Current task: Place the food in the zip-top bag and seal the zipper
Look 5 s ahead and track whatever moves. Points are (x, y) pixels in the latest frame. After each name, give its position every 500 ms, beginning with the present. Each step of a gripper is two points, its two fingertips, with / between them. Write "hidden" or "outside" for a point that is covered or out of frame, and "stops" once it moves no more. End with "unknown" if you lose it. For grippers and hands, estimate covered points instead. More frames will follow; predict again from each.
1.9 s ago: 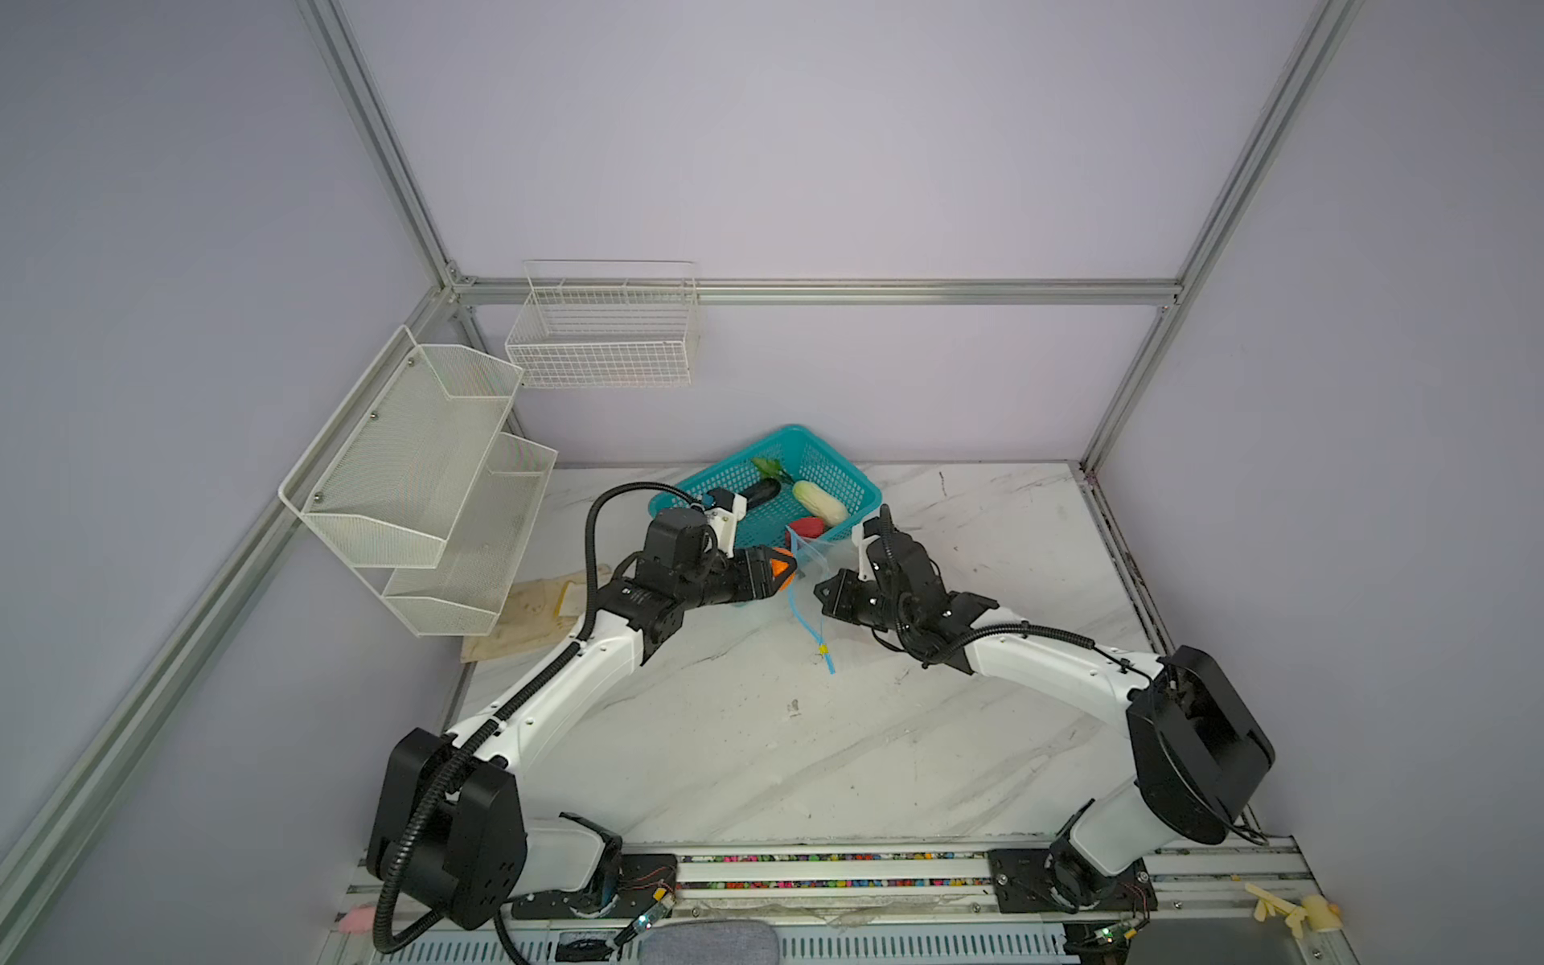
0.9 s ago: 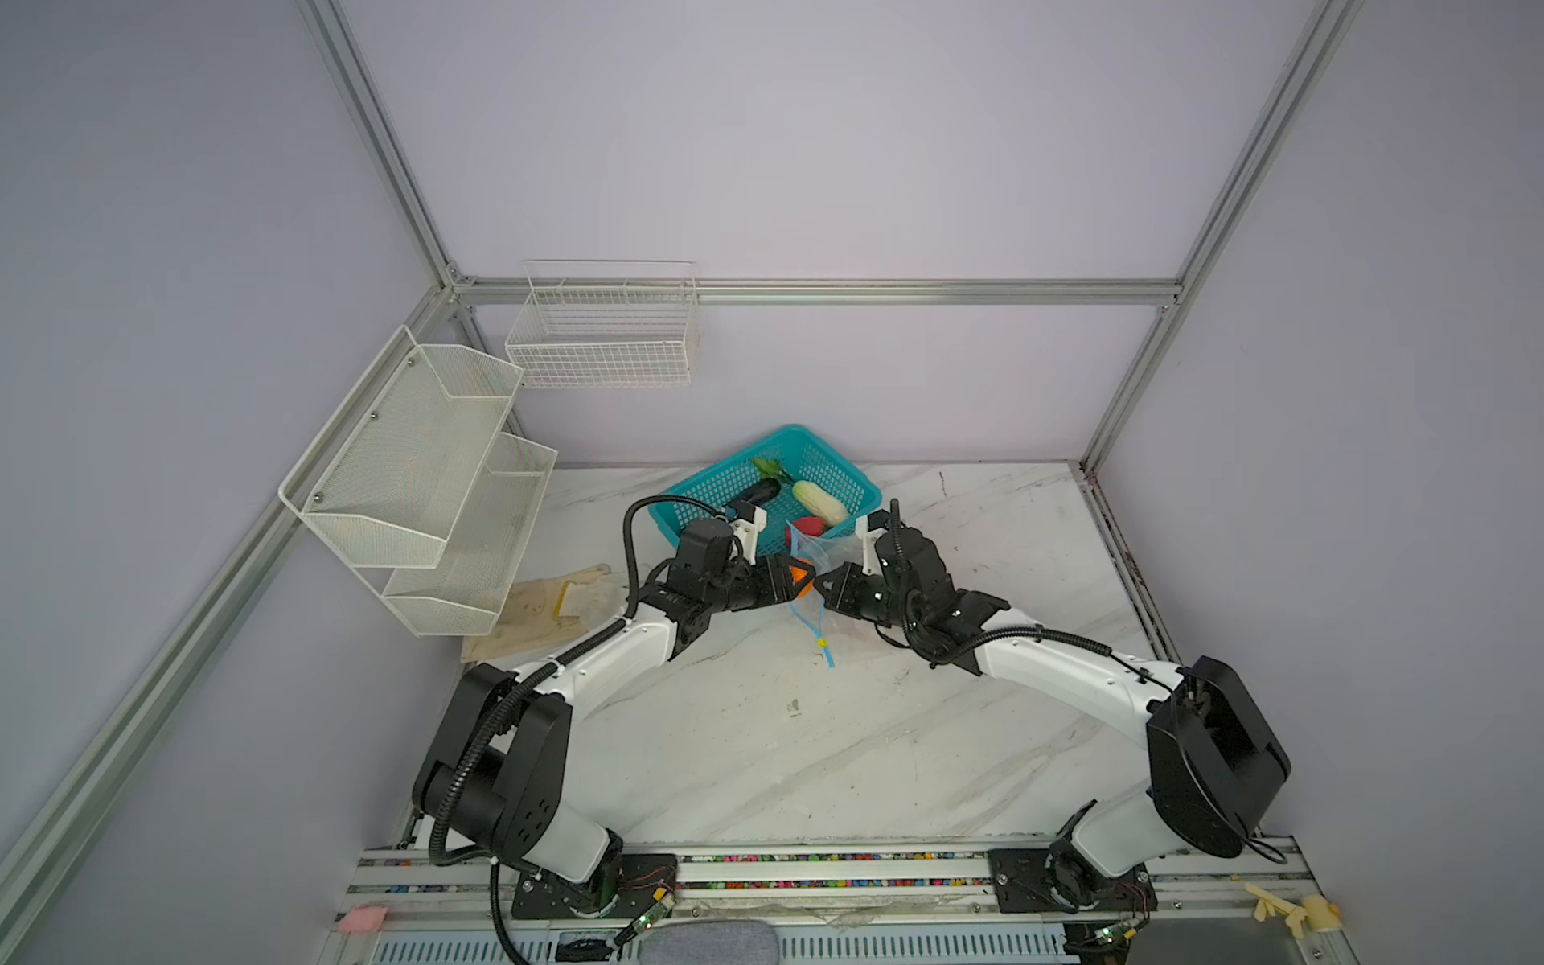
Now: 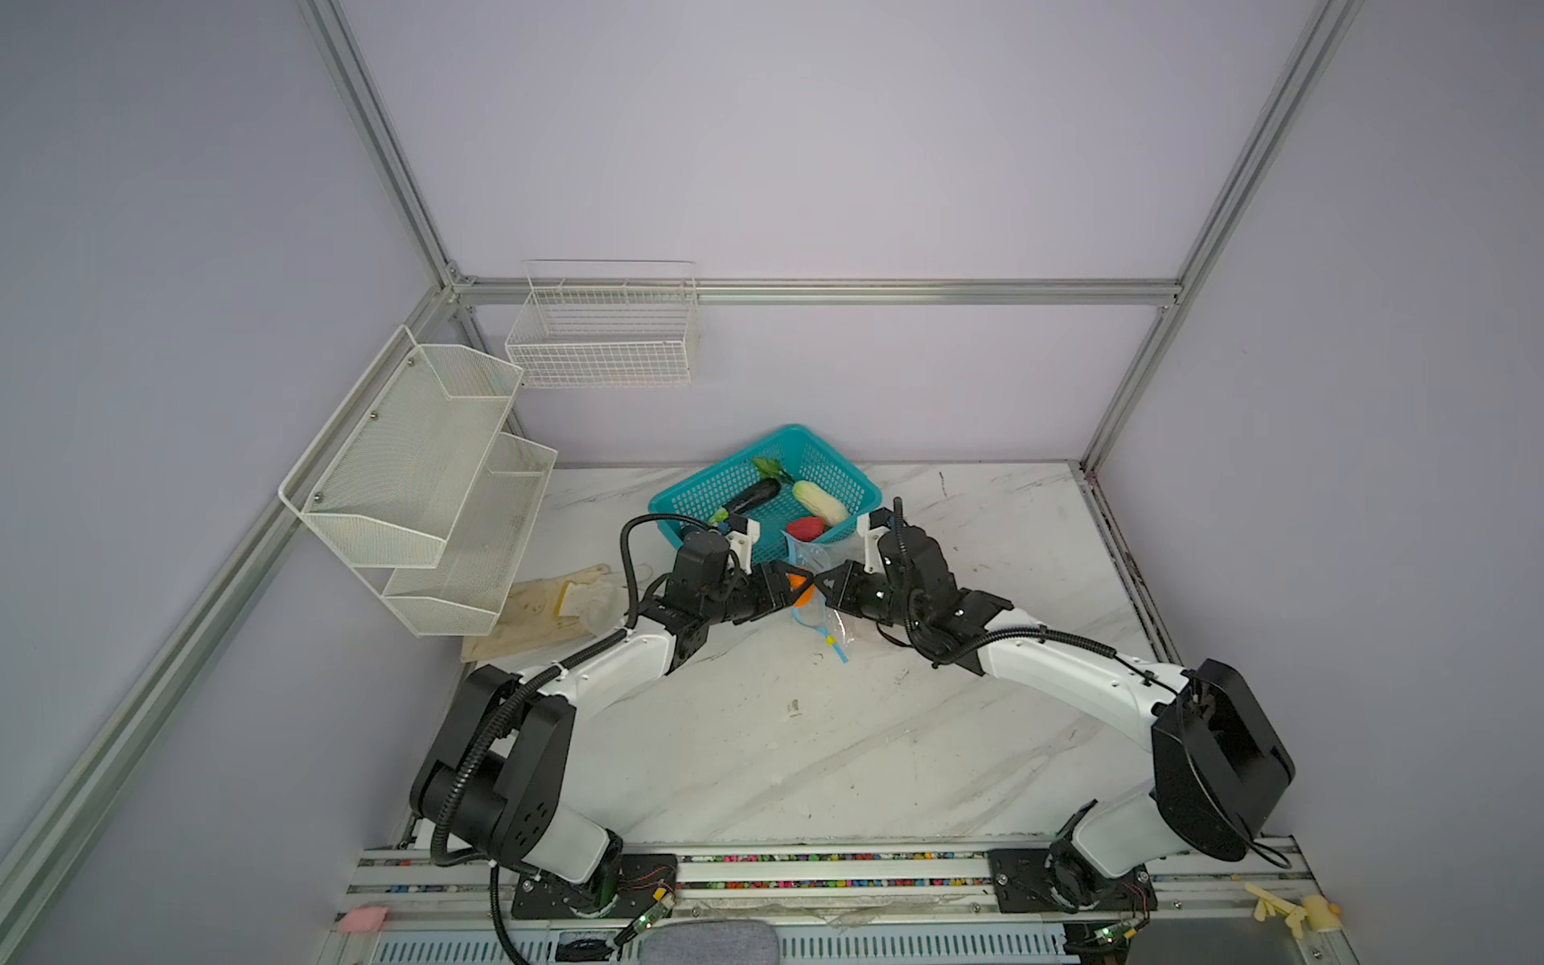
orange toy carrot: (803, 586) (801, 579) (784, 565) (799, 572) (801, 579) (801, 586) (800, 593) (799, 601) (800, 606) (819, 610) (840, 613)

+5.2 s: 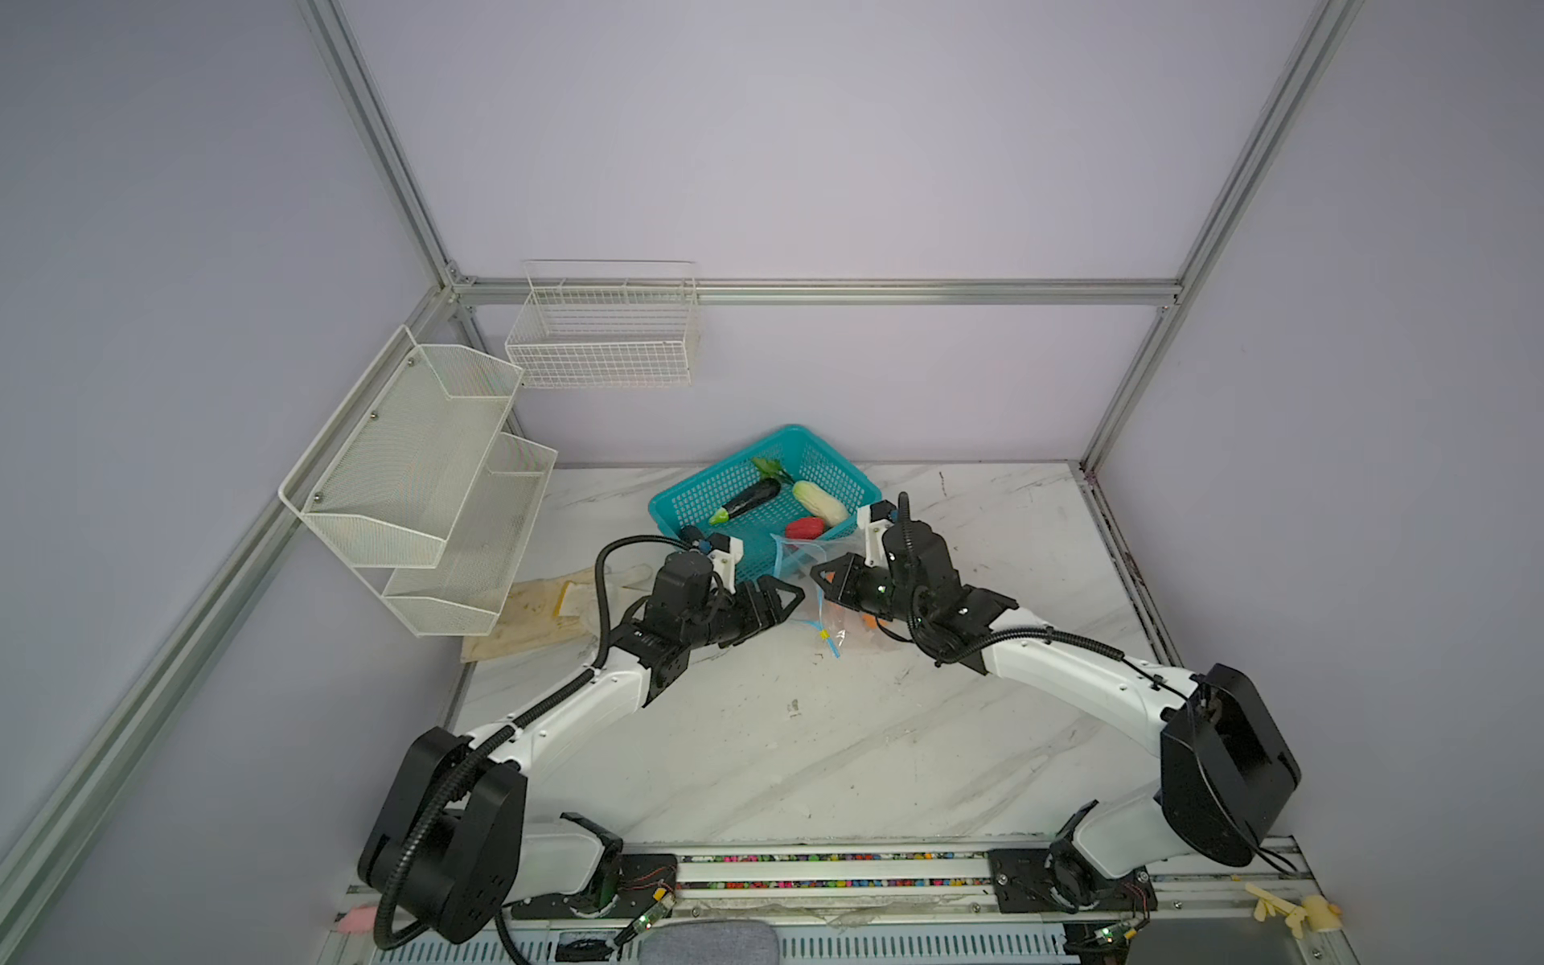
robot's left gripper: (774, 611)/(803, 595) (739, 534)/(779, 525) (720, 517)/(759, 514) (716, 509)/(752, 516) (716, 497)/(750, 508) (720, 502)/(754, 512) (726, 500)/(761, 511) (739, 503)/(769, 512) (745, 500)/(772, 509) (750, 507)/(770, 514) (742, 497)/(761, 504)

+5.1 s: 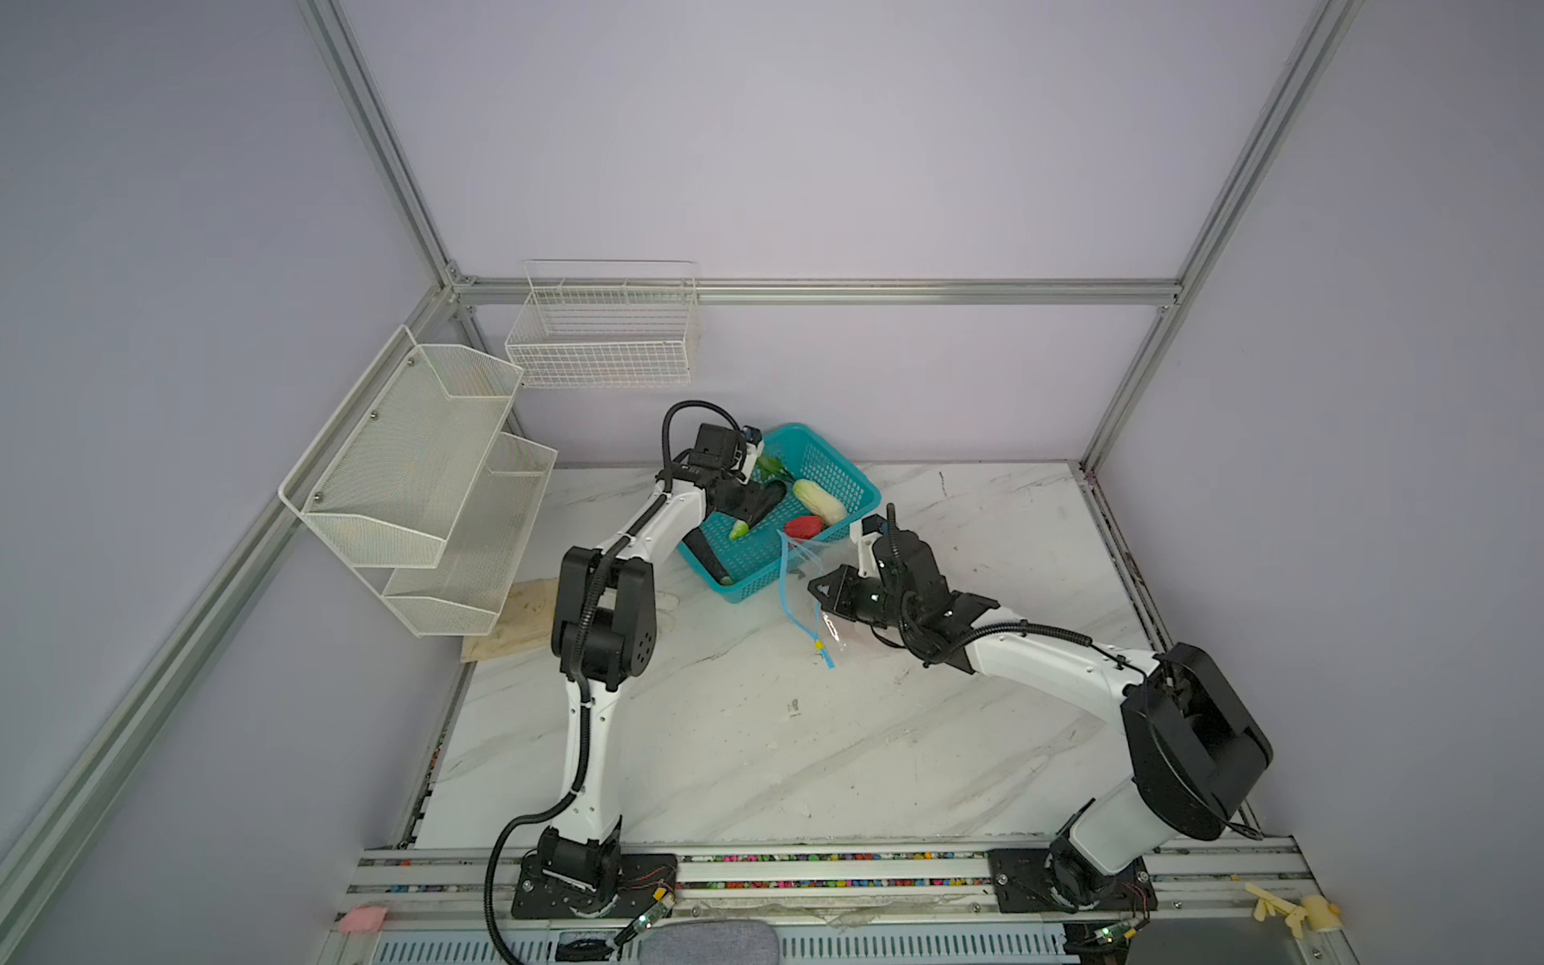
dark purple eggplant with green stem: (760, 507) (760, 504) (760, 502) (756, 490) (746, 493) (731, 507) (729, 531) (743, 567) (759, 579) (776, 574) (794, 569)
robot's left gripper: (740, 494)/(759, 501) (742, 516)/(768, 528) (748, 514)/(763, 521) (743, 498)/(757, 505) (736, 504)/(748, 509) (713, 518)/(726, 523) (705, 547)/(720, 553) (720, 592)/(734, 600) (733, 595)/(747, 602) (754, 590)/(767, 598) (777, 570)/(790, 577)

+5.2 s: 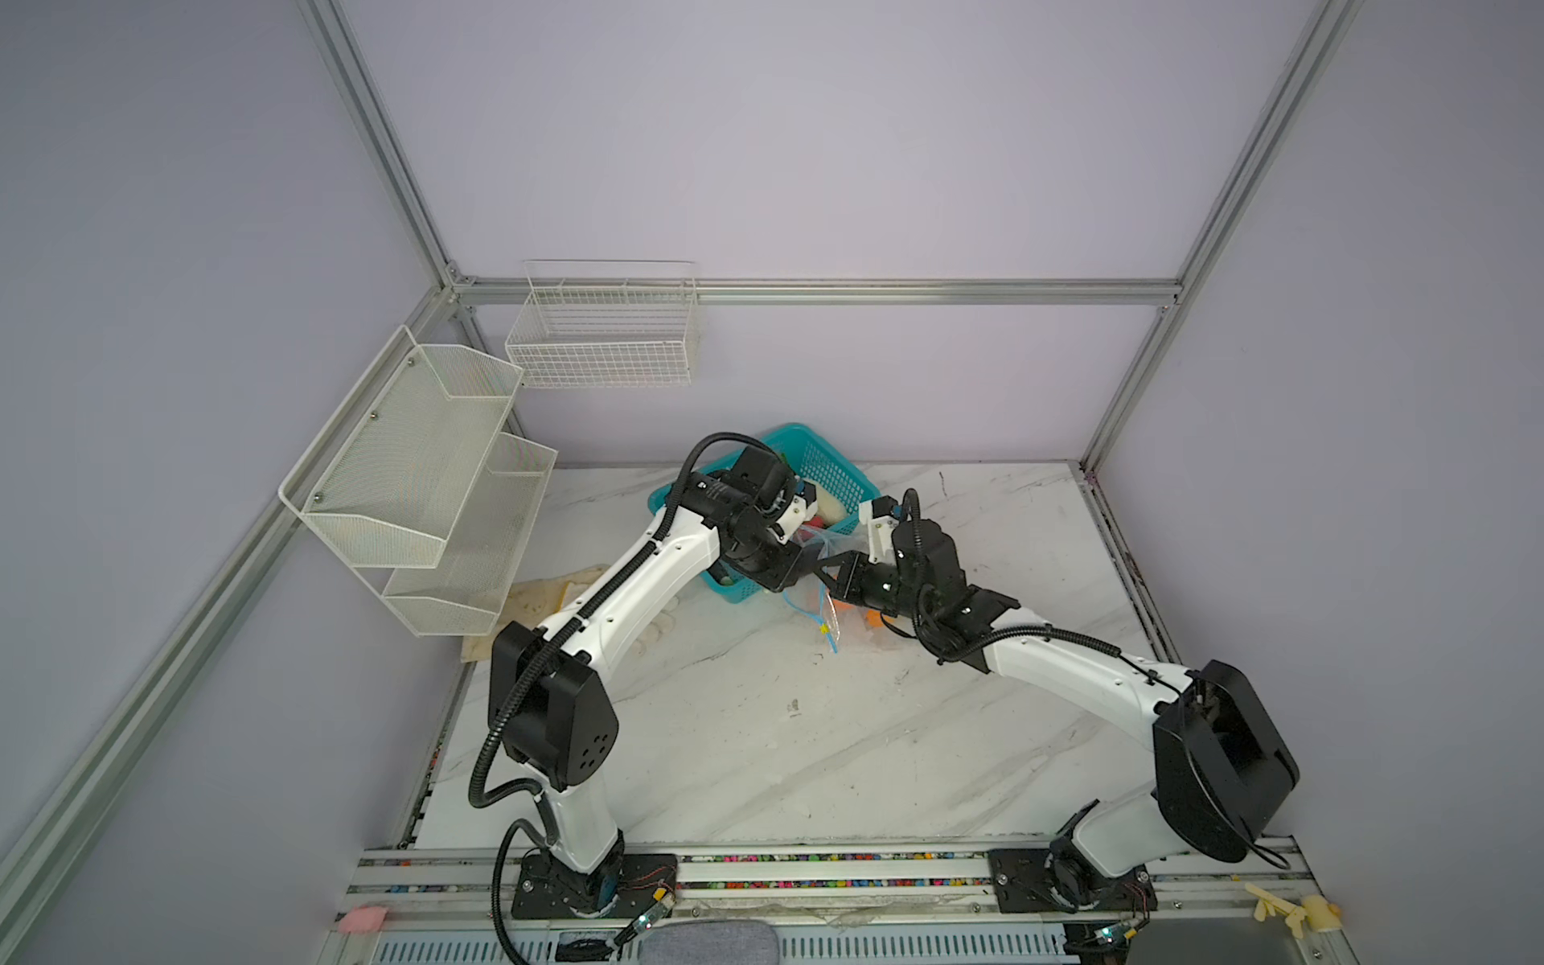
robot's left gripper: (783, 573)/(796, 580) (794, 578)/(806, 585) (796, 575)/(808, 582) (806, 562)/(822, 570) (803, 558)/(826, 570) (793, 557)/(819, 571) (780, 565)/(810, 574) (764, 568)/(790, 568) (780, 582)/(797, 580) (762, 578)/(781, 575) (779, 582)/(784, 580)

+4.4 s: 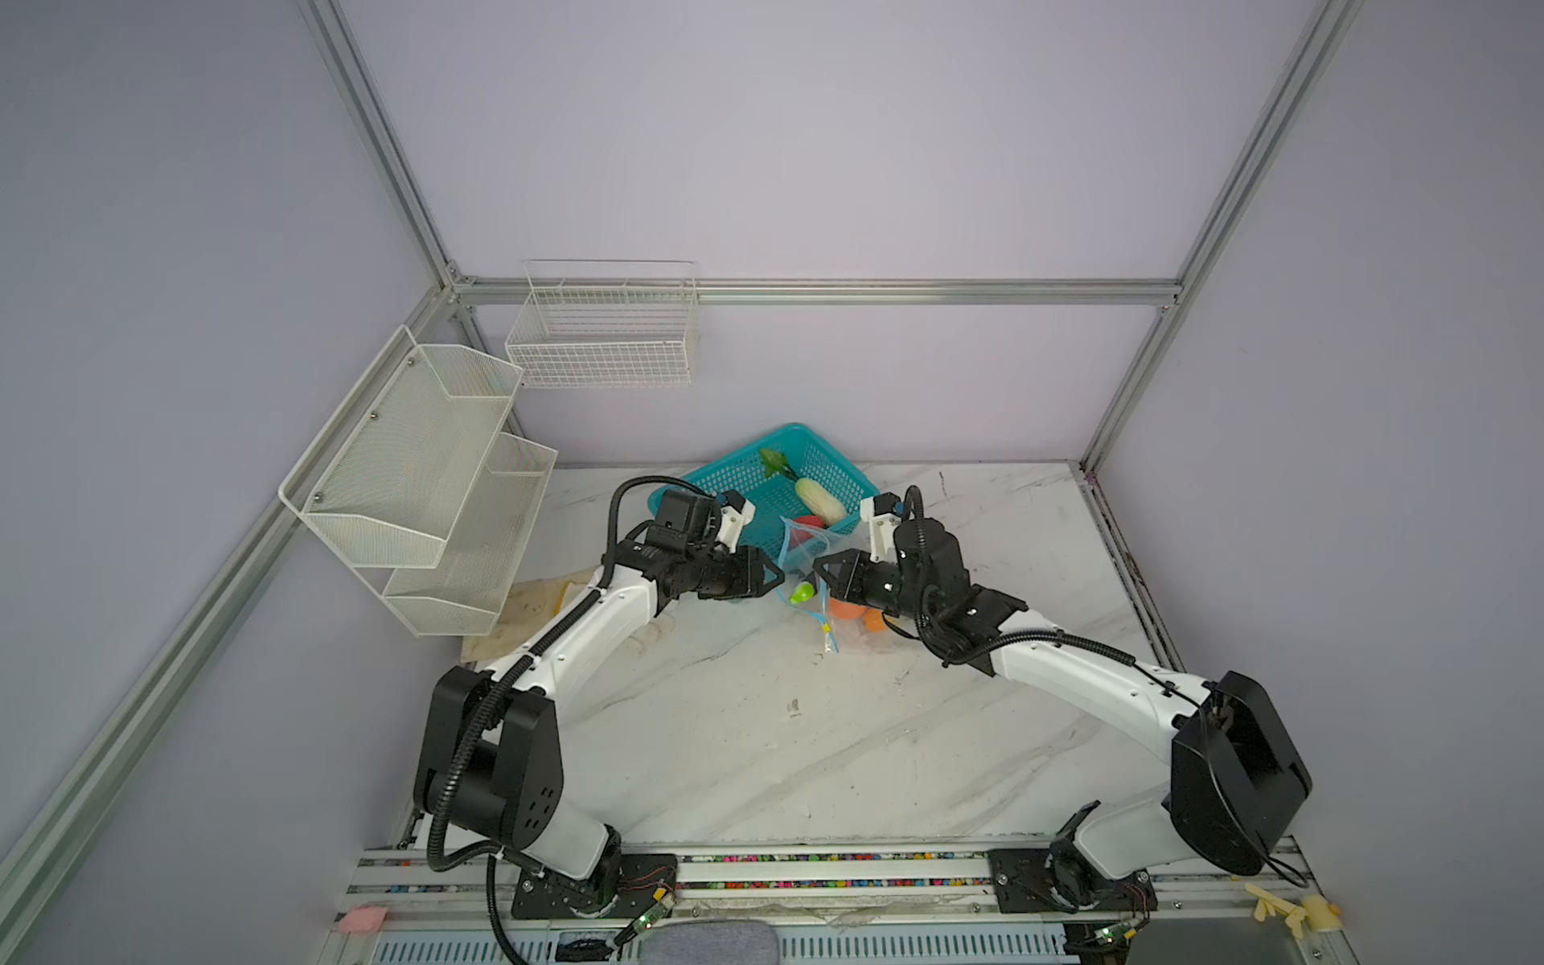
clear zip-top bag with blue zipper: (839, 589) (839, 587) (845, 579) (855, 567) (862, 562) (864, 569) (867, 575) (872, 577) stops
orange toy carrot: (844, 610) (844, 609) (849, 606) (857, 603) (866, 602) (877, 604) (887, 606) (893, 607) stops
dark purple eggplant with green stem: (823, 577) (821, 575) (827, 571) (838, 565) (846, 564) (849, 570) (852, 574) (856, 576) stops
small yellow-orange toy food: (873, 620) (873, 620) (878, 616) (886, 609) (893, 606) (901, 607) (908, 608) stops
robot's left gripper: (765, 580)/(784, 577) (776, 583)/(784, 582) (787, 581)/(788, 581) (809, 574)/(810, 573) (828, 540)/(829, 540) (822, 552)/(829, 551) (784, 565)/(809, 560) (747, 568)/(780, 567) (749, 564)/(785, 570) (751, 558)/(783, 571) (720, 545)/(753, 555)
robot's right gripper: (816, 564)/(816, 564) (815, 560)/(816, 561) (817, 559)/(817, 560) (846, 543)/(846, 543) (873, 524)/(873, 524) (872, 529)/(872, 530) (865, 549)/(865, 549) (866, 553)/(866, 554) (881, 552)/(881, 552) stops

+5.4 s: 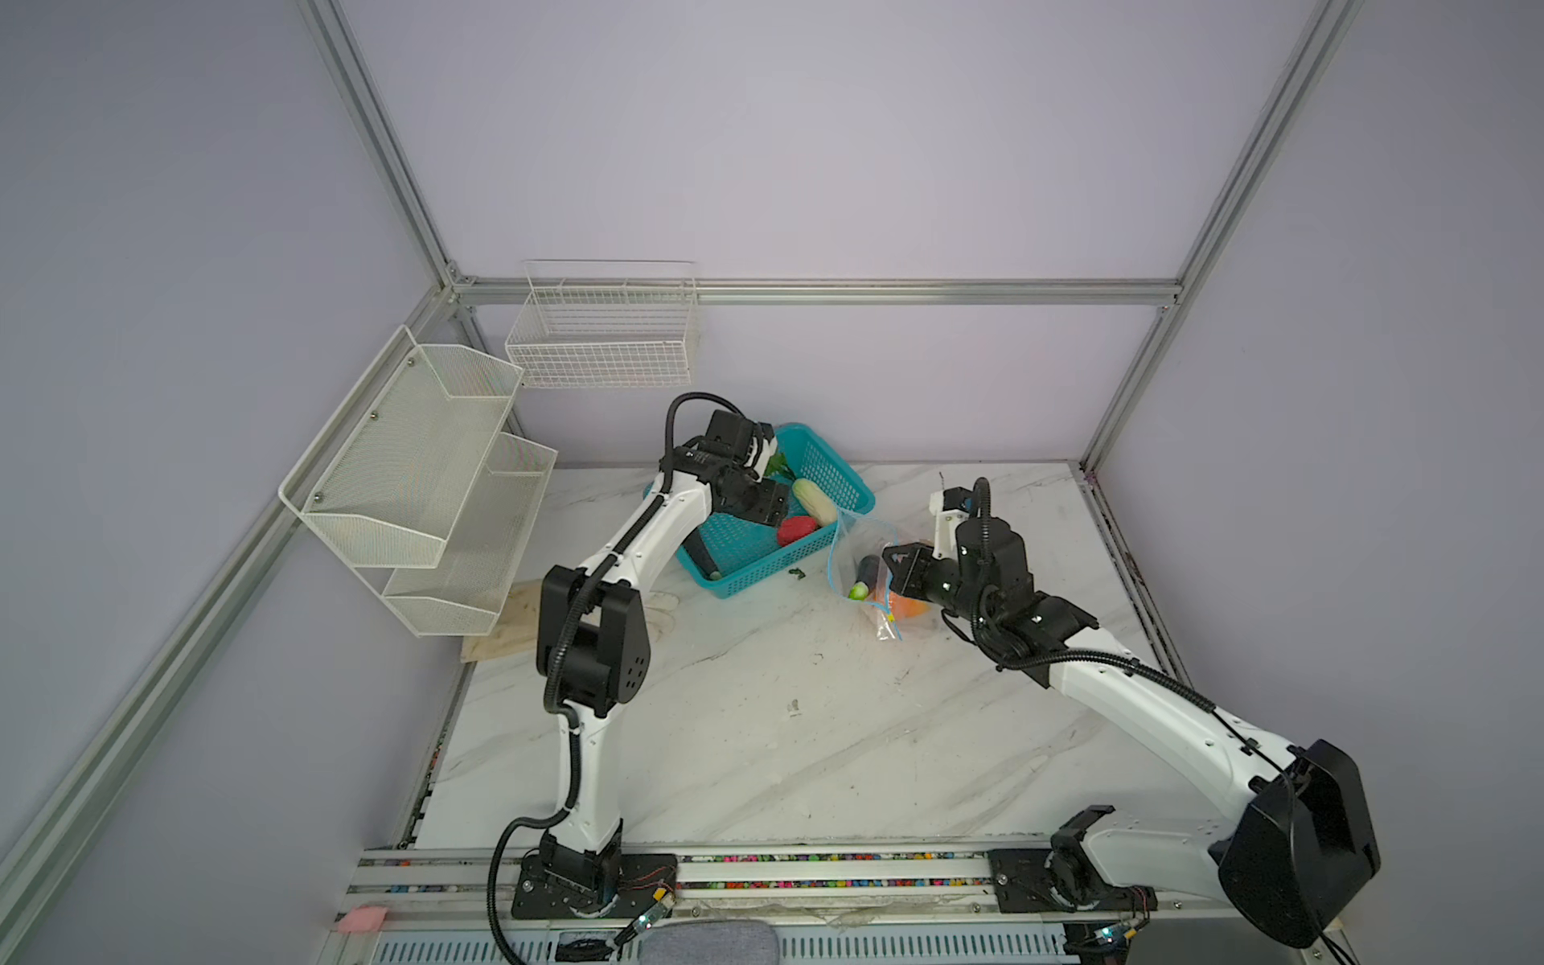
red toy pepper: (799, 528) (799, 528) (790, 532) (780, 535) (772, 538) (771, 539) (766, 542) (765, 539) (762, 526) (754, 522) (767, 531)
robot's left gripper: (747, 500)/(787, 510) (769, 497)/(812, 506) (782, 509)/(826, 520) (777, 512)/(815, 522) (752, 511)/(796, 520) (750, 516)/(796, 525) (750, 530)/(791, 538) (754, 527)/(787, 533) (751, 511)/(785, 517) (742, 504)/(778, 508) (752, 512)/(790, 514)

